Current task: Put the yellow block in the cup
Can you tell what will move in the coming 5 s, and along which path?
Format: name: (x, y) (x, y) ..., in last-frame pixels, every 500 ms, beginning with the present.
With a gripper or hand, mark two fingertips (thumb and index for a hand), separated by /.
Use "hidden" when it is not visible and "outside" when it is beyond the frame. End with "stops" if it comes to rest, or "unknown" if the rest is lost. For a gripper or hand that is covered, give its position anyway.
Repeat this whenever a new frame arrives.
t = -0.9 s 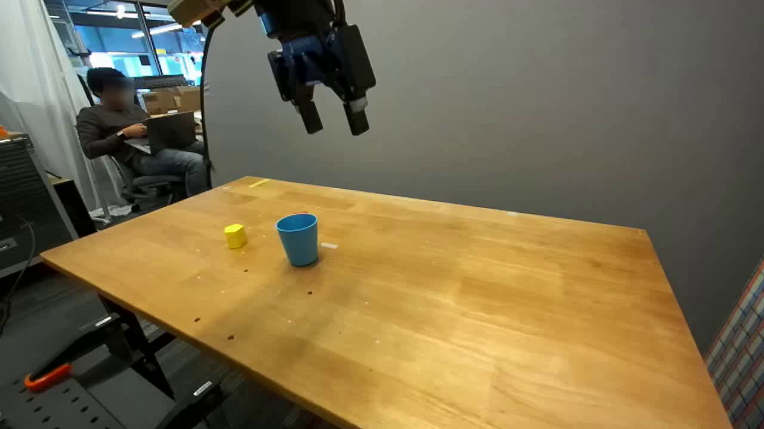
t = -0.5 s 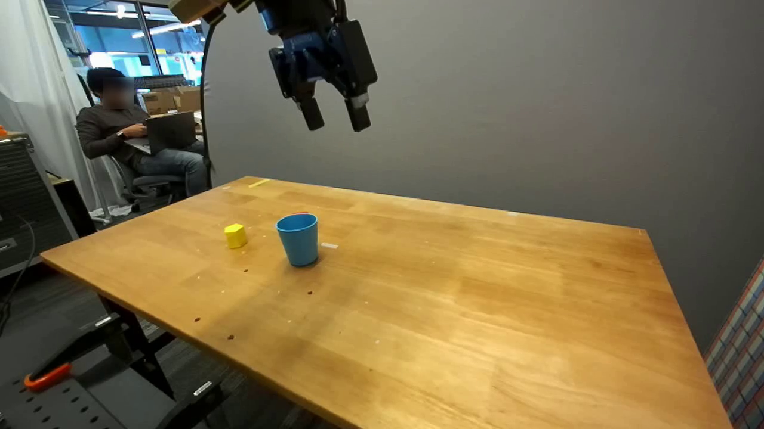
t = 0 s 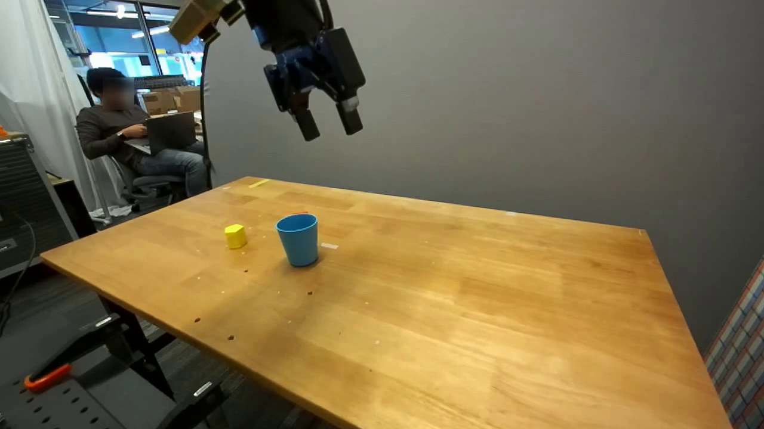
yellow block: (235, 236) (235, 236) (235, 236) (235, 236) (238, 236) (242, 236) (246, 236) (266, 199) (282, 181) (282, 194) (281, 203)
human hand: (143, 125)/(148, 129) (143, 124)/(148, 128) (142, 123)/(148, 126) (142, 121)/(147, 124) outside outside outside (140, 138)/(147, 141) stops
gripper: (355, 131)/(315, 138) (278, 160)/(245, 167) (258, 194)/(225, 192) (258, 221)/(226, 215) (252, 238)/(221, 231) (246, 242)/(228, 240) (257, 241)/(246, 241) (289, 200)/(278, 202) (301, 181)/(292, 183) (304, 201)/(296, 202) (298, 207)/(289, 207)

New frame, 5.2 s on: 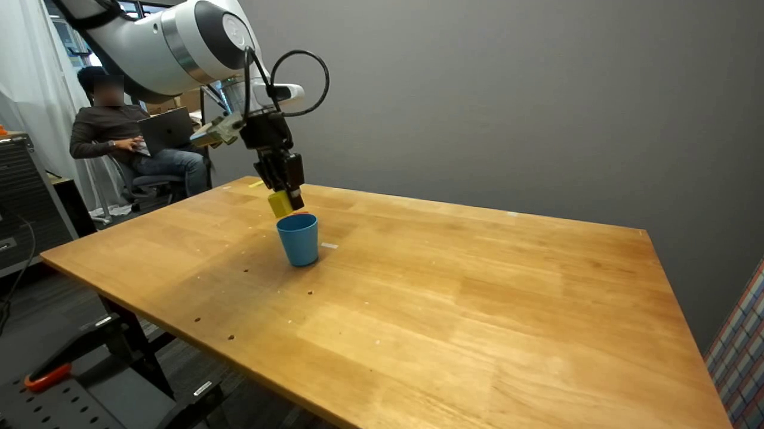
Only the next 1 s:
gripper: (299, 208)/(290, 208) (305, 202)/(285, 202) (294, 172)/(268, 176)

